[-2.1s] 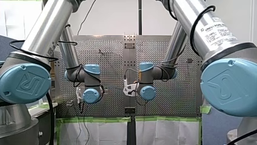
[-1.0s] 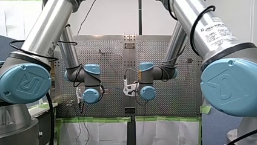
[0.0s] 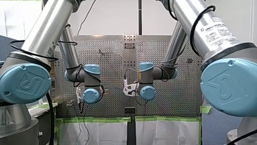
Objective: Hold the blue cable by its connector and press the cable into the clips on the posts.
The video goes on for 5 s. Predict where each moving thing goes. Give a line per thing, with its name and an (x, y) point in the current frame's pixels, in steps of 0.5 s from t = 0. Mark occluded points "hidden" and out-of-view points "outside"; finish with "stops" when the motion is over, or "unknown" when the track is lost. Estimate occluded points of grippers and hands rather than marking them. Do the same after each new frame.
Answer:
blue cable: (94, 108) (94, 108) (94, 108) (94, 108) (94, 108) (93, 111) (93, 113) (94, 115) (93, 112) (92, 105) (91, 99)
robot's left gripper: (101, 88) (101, 88) (101, 88) (101, 88) (101, 89) (98, 96) (98, 96) (98, 96) (96, 93) (93, 86) (94, 74)
robot's right gripper: (137, 86) (137, 86) (137, 86) (137, 86) (137, 86) (137, 86) (138, 89) (141, 101) (139, 96) (134, 81) (131, 70)

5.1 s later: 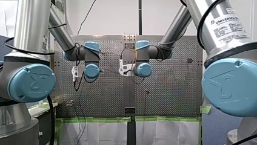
blue cable: (91, 98) (90, 94) (89, 91) (87, 90) (84, 86) (86, 88) (87, 88) (86, 87) (87, 88) (88, 89) (89, 89)
robot's left gripper: (94, 71) (94, 66) (94, 60) (89, 59) (83, 50) (87, 56) (88, 51) (89, 51) (89, 51) (91, 52) (92, 52)
robot's right gripper: (131, 70) (127, 64) (126, 60) (124, 59) (122, 56) (118, 51) (118, 54) (119, 55) stops

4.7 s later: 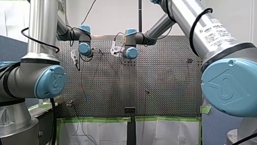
robot's left gripper: (91, 53) (93, 52) (93, 52) (94, 54) (93, 55) (93, 51) (91, 51) (91, 55) (94, 52) (95, 50) (98, 47)
robot's right gripper: (120, 53) (120, 52) (123, 54) (128, 53) (131, 54) (130, 53) (130, 53) (129, 54) stops

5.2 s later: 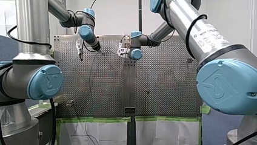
robot's left gripper: (99, 47) (102, 47) (103, 47) (100, 48) (100, 50) (99, 49) (97, 50) (100, 50) (103, 51) (105, 53) (106, 52)

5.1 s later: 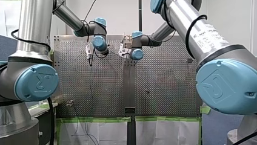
blue cable: (94, 90) (94, 90) (94, 90) (94, 90) (95, 90) (95, 89) (96, 88) (96, 87) (97, 87) stops
robot's left gripper: (106, 51) (109, 52) (110, 51) (109, 51) (110, 49) (113, 52) (118, 60) (122, 62) (126, 71) (130, 77) (133, 83)
robot's right gripper: (128, 54) (128, 54) (128, 54) (129, 55) (130, 57) (135, 66) (140, 73) (143, 74) (147, 78) (153, 81) (155, 87)

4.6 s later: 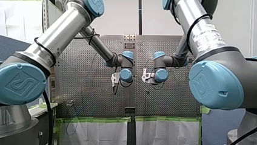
blue cable: (98, 86) (99, 87) (99, 87) (100, 88) (101, 89) (102, 88) (103, 88) stops
robot's left gripper: (130, 79) (133, 85) (133, 90) (135, 94) (134, 99) (135, 97) (140, 96) (141, 94) (143, 93) (142, 95) (145, 95)
robot's right gripper: (154, 82) (156, 89) (156, 89) (158, 95) (159, 94) (161, 93) (164, 92) (166, 91) (168, 90) (168, 94) (167, 93)

